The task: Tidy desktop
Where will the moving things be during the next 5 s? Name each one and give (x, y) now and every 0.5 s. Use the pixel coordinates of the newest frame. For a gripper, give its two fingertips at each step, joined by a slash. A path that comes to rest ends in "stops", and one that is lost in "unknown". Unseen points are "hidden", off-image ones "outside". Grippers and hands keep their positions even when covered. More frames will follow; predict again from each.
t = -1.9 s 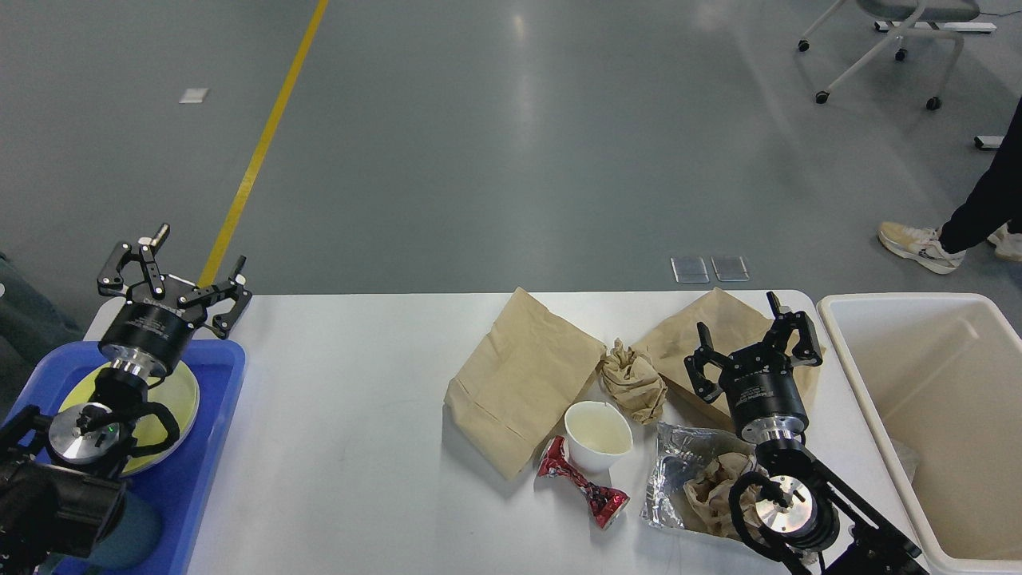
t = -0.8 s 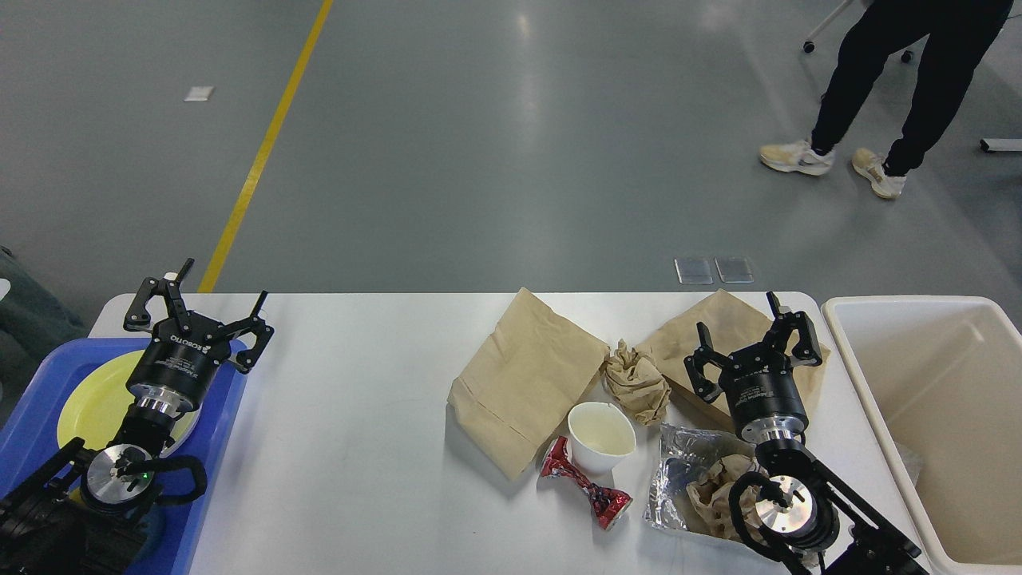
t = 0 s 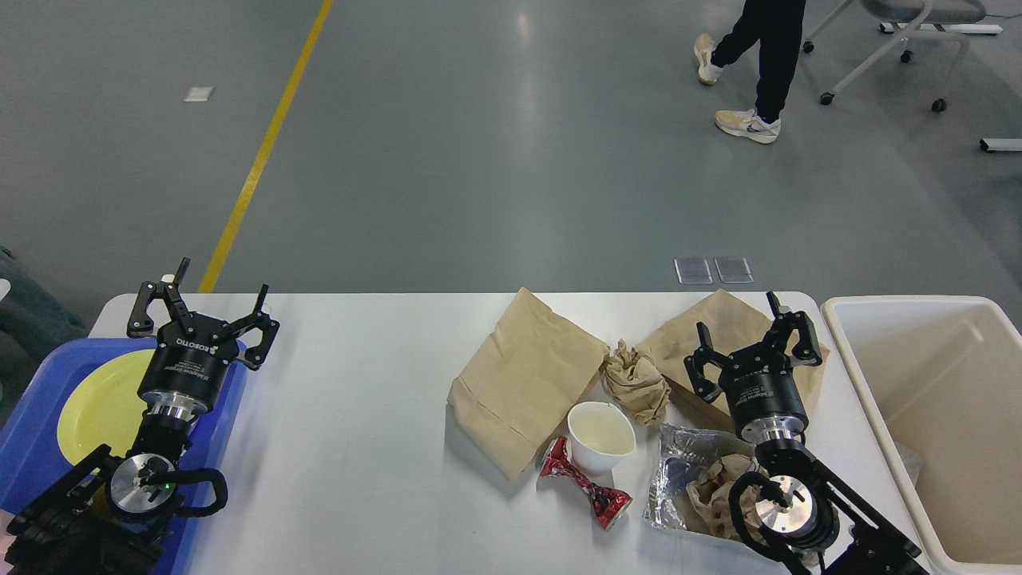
robot's right gripper: (765, 291)/(703, 319) (765, 291)/(702, 319) (765, 291)/(702, 319) (765, 291)/(703, 319) (875, 240)/(799, 261) (967, 231)/(881, 247) (895, 286)/(822, 306) (859, 304)/(789, 323) (857, 303)/(786, 323) (828, 271)/(764, 299) (820, 252)/(754, 280)

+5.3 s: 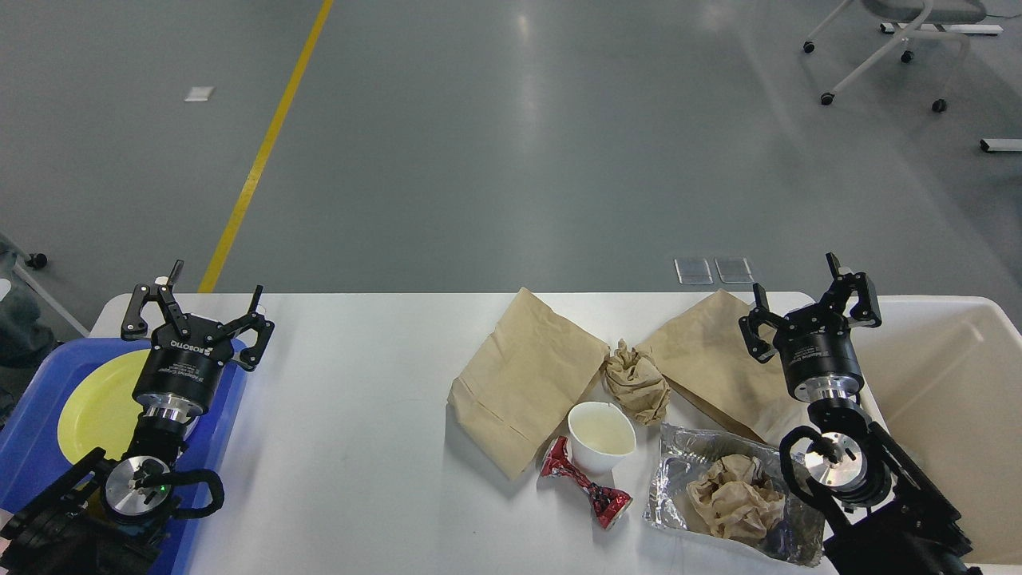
robot's right gripper: (825, 252)/(759, 280) (789, 192)/(754, 247) (721, 195)/(758, 238) (718, 274)/(801, 277) (753, 289)/(854, 285) (750, 281)/(852, 283) (569, 304)/(643, 323) (529, 318)/(587, 342) (557, 340)/(609, 367) (560, 361)/(568, 366) (562, 365)/(562, 365)

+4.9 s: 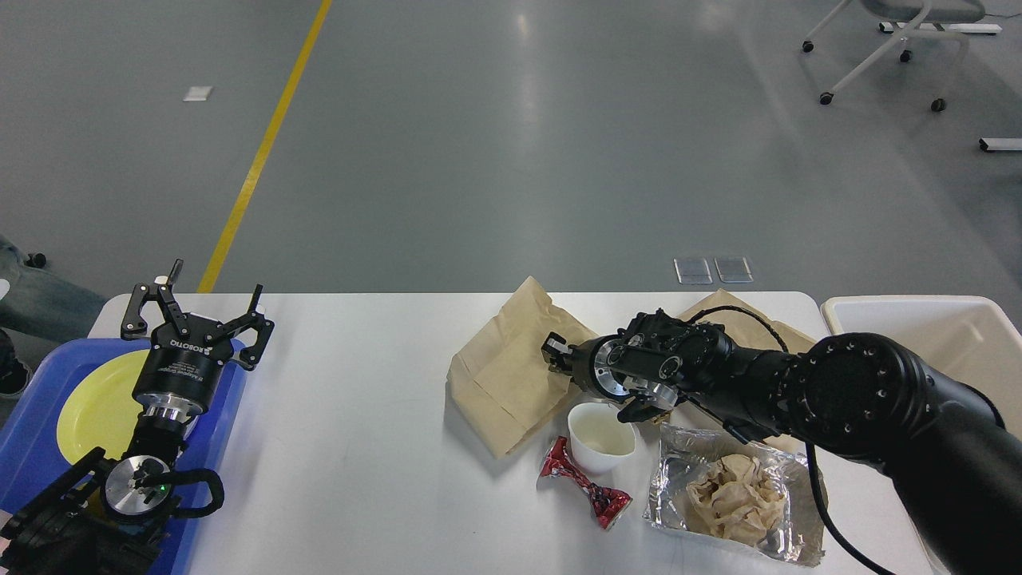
brown paper bag: (521, 367) (525, 363) (568, 371) (616, 325) (702, 262) (825, 230) (998, 340) (993, 424) (966, 440) (955, 453) (946, 481)
white paper cup: (599, 436) (599, 436) (620, 455) (630, 452) (625, 450) stops
robot's right gripper: (561, 368)/(561, 368) (562, 363)/(562, 363) (581, 351)/(581, 351) (609, 282)/(609, 282) (692, 198)/(692, 198) (836, 185)/(836, 185) outside outside (986, 439)/(986, 439) (936, 440)/(989, 477) (953, 413)/(1017, 458)

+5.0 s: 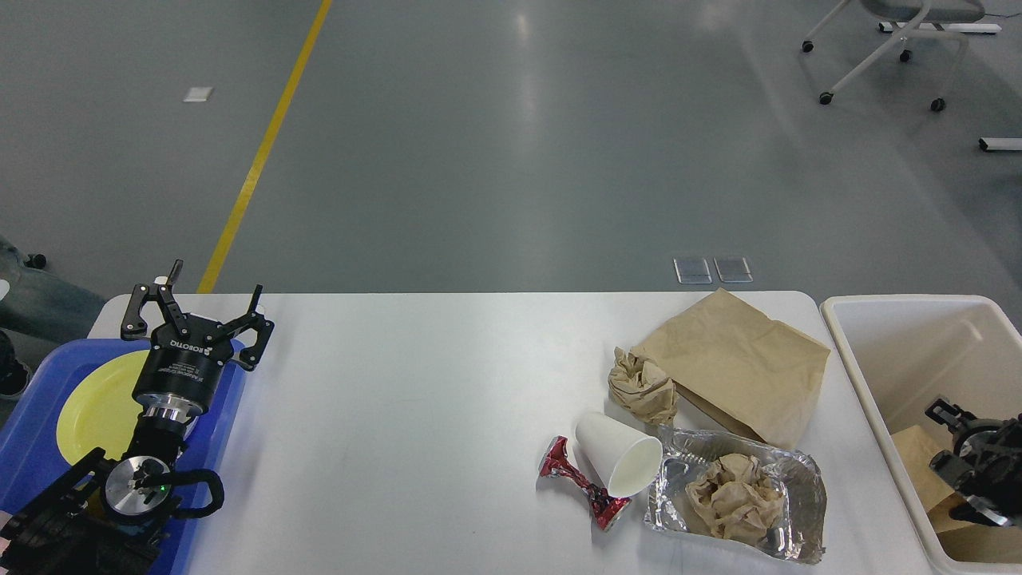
brown paper bag: (736, 364) (736, 364) (736, 364) (736, 364) (736, 364) (736, 364) (735, 367) (734, 369) (723, 363) (716, 365) (730, 323)
robot's right gripper: (954, 411)/(1017, 456) (894, 331)/(971, 353) (772, 234)/(859, 239) (673, 271)/(774, 276) (701, 289)/(796, 298) (770, 333)/(843, 358) (768, 368)/(830, 397) (760, 385)/(815, 413) (766, 395)/(766, 395) (764, 393)/(764, 393) (783, 345)/(783, 345)

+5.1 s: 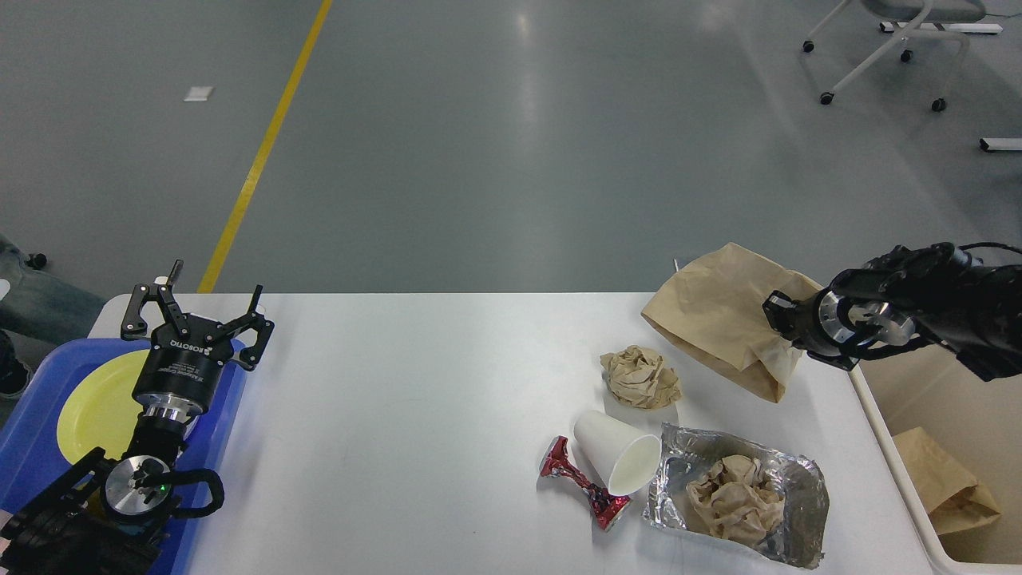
brown paper bag: (731, 318) (730, 305) (728, 309) (758, 318) (844, 359) (930, 400) (950, 422) (949, 447) (945, 488) stops
robot's right gripper: (785, 339)/(785, 339) (807, 316)/(807, 316) (792, 297)/(792, 297) (857, 288)/(857, 288) outside (1015, 427)/(1015, 427) (998, 480)/(998, 480) (957, 460)/(1014, 511) (973, 442)/outside (897, 366)/(967, 396) (797, 331)/(879, 331)

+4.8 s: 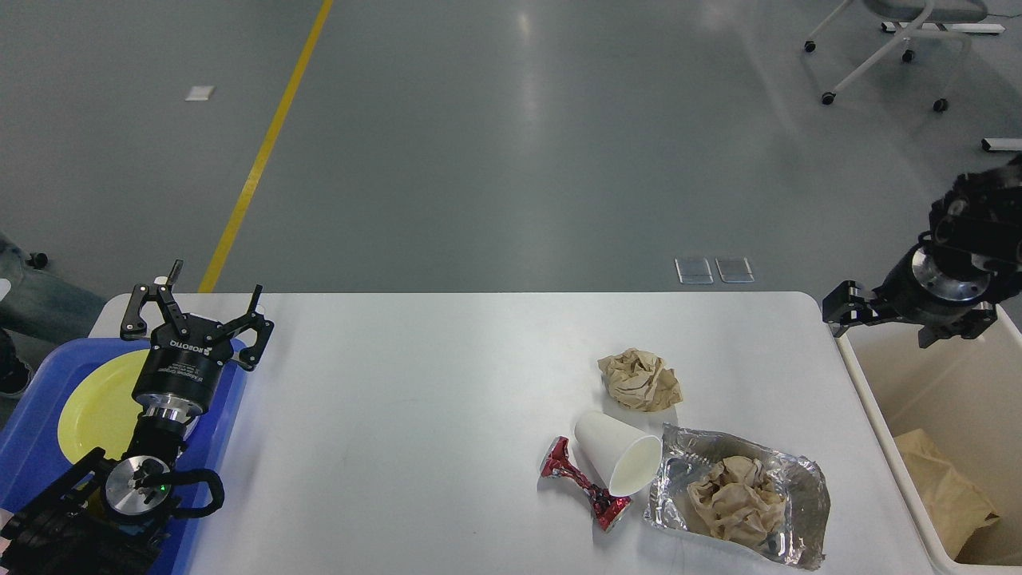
aluminium foil tray: (738, 495) (738, 495) (738, 495) (738, 495) (738, 495) (738, 495) (738, 495) (741, 496) (749, 498) (757, 501) (759, 491)
crumpled brown paper napkin: (735, 497) (735, 497) (735, 497) (735, 497) (735, 497) (735, 497) (735, 497) (738, 498) (748, 500) (757, 502) (756, 494)
robot's right gripper: (847, 333)/(926, 344) (736, 314)/(830, 313) (702, 340)/(802, 333) (692, 342)/(785, 343) (718, 321)/(812, 325) (786, 374)/(873, 385) (830, 470)/(910, 487) (793, 497)/(866, 519) (810, 515)/(810, 515) (820, 511)/(820, 511) (830, 520)/(830, 520)

